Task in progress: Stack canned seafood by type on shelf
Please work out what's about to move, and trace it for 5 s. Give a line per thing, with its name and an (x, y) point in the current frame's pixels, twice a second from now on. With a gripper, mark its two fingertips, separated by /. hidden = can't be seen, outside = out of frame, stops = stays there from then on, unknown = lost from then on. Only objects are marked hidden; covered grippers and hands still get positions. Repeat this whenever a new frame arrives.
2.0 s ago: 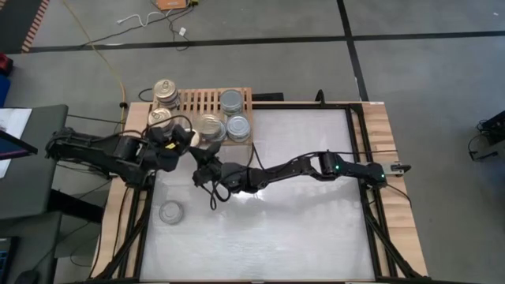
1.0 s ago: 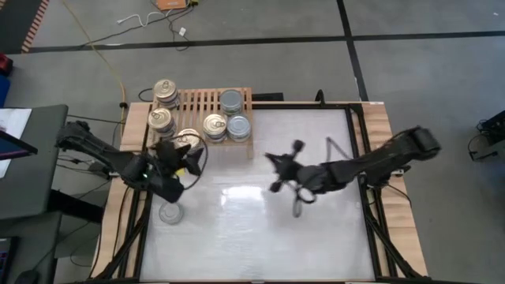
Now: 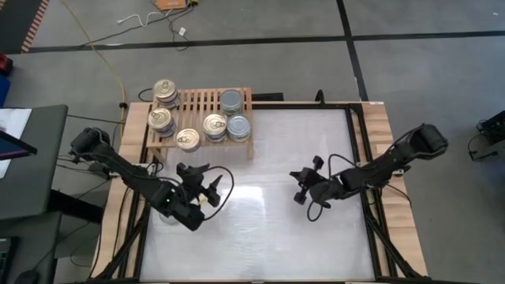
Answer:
robot's left gripper: (211, 165)/(222, 174) (207, 157)/(218, 168) (204, 146)/(214, 154) (205, 135)/(214, 139) (201, 124)/(210, 128) (194, 120)/(202, 125) (194, 124)/(202, 129) stops
robot's right gripper: (290, 173)/(290, 172) (278, 149)/(278, 149) (275, 123)/(276, 122) (273, 127)/(273, 126) (246, 124)/(248, 121) (217, 120)/(222, 115) (216, 119)/(219, 116) (218, 112)/(220, 110) (216, 118)/(219, 115) (215, 110)/(218, 107) (219, 118)/(222, 115)

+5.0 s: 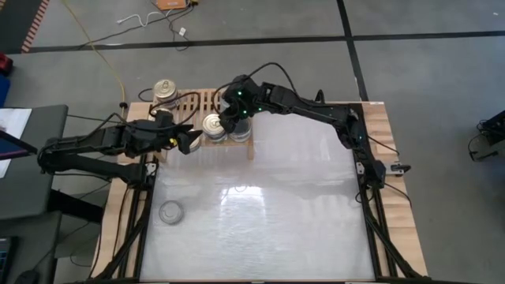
robot's left gripper: (194, 125)/(201, 130) (194, 125)/(201, 130) (194, 125)/(201, 130) (188, 121)/(195, 125) (190, 123)/(196, 128) (196, 118)/(204, 122) (198, 118)/(205, 120) (199, 119)/(206, 120) (203, 120)/(210, 121) stops

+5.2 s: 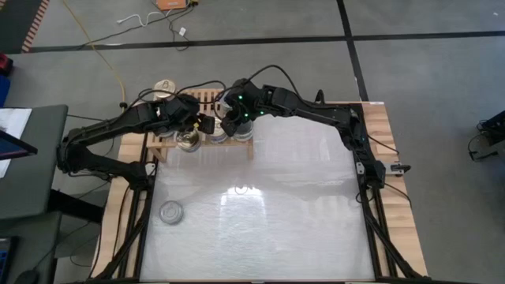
robot's left gripper: (203, 119)/(208, 120) (204, 118)/(209, 120) (206, 119)/(207, 119) (206, 119)/(206, 119) (207, 118)/(207, 118) (199, 114)/(199, 114) (194, 113)/(194, 113) (189, 109)/(191, 110) (182, 108)/(190, 115) (178, 110)/(192, 118) (180, 119)/(195, 123)
robot's right gripper: (223, 121)/(224, 119) (223, 120)/(224, 119) (223, 120)/(223, 120) (223, 119)/(223, 119) (219, 118)/(219, 118) (218, 118)/(221, 115) (219, 117)/(222, 113) (219, 116)/(222, 114) (219, 116)/(222, 113) (223, 122)/(226, 119) (232, 116)/(234, 112)

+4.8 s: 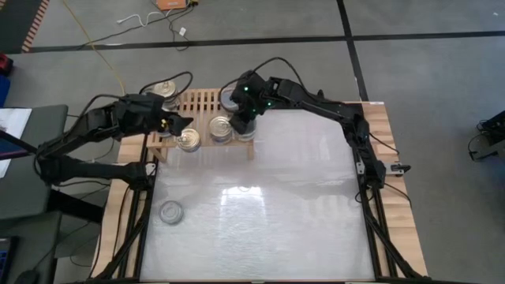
gold pull-tab can: (221, 128) (222, 128) (222, 128) (222, 128) (219, 129) (213, 130) stops
silver can: (245, 125) (245, 125) (245, 125) (245, 125) (243, 126) (237, 129) stops
robot's left gripper: (179, 113)/(192, 119) (185, 123)/(202, 127) (186, 126)/(202, 130) (185, 128)/(201, 132) (183, 128)/(199, 133) (183, 128)/(199, 133) (183, 128)/(198, 133) (183, 128)/(199, 133) (187, 131)/(202, 138) stops
robot's right gripper: (230, 122)/(232, 119) (232, 114)/(234, 110) (268, 109)/(270, 106) (269, 126)/(269, 125) (261, 125)/(262, 124) (249, 131)/(249, 130) (258, 112)/(258, 112) (258, 110)/(259, 109) (255, 106)/(258, 103) (253, 96)/(263, 90) (256, 88)/(266, 86)

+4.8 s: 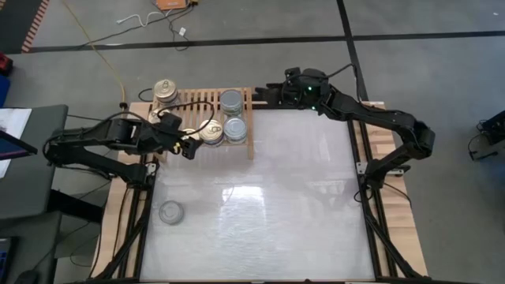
robot's left gripper: (187, 132)/(202, 140) (187, 132)/(202, 141) (187, 132)/(202, 141) (187, 132)/(202, 141) (187, 132)/(202, 141) (187, 132)/(202, 141) (168, 124)/(179, 131) stops
robot's right gripper: (256, 89)/(266, 86) (255, 89)/(265, 86) (244, 116)/(251, 101) (242, 124)/(246, 106) (237, 131)/(242, 118) (227, 130)/(234, 115) (209, 140)/(214, 118) (205, 137)/(210, 116) (206, 142)/(210, 121) (206, 135)/(211, 115) (209, 121)/(217, 103)

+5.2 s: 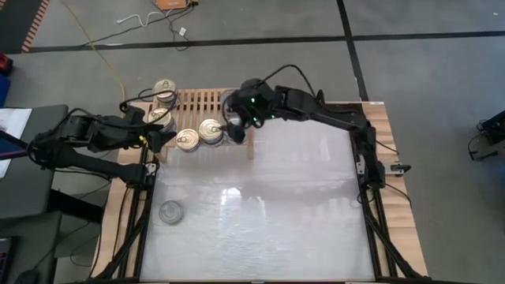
robot's left gripper: (165, 126)/(177, 133) (164, 126)/(176, 134) (165, 132)/(176, 140) (165, 132)/(176, 140) (168, 132)/(180, 139) (191, 128)/(203, 142) (192, 124)/(203, 142) (187, 120)/(198, 137) (193, 123)/(200, 140) (197, 123)/(204, 140) (196, 120)/(203, 136)
robot's right gripper: (219, 130)/(227, 113) (216, 158)/(222, 144) (214, 152)/(215, 148) (214, 145)/(215, 144) (227, 130)/(228, 129) (240, 124)/(240, 123) (222, 120)/(222, 119) (215, 111)/(215, 111) (216, 110)/(216, 109) (220, 110)/(220, 110) (221, 111)/(221, 110)

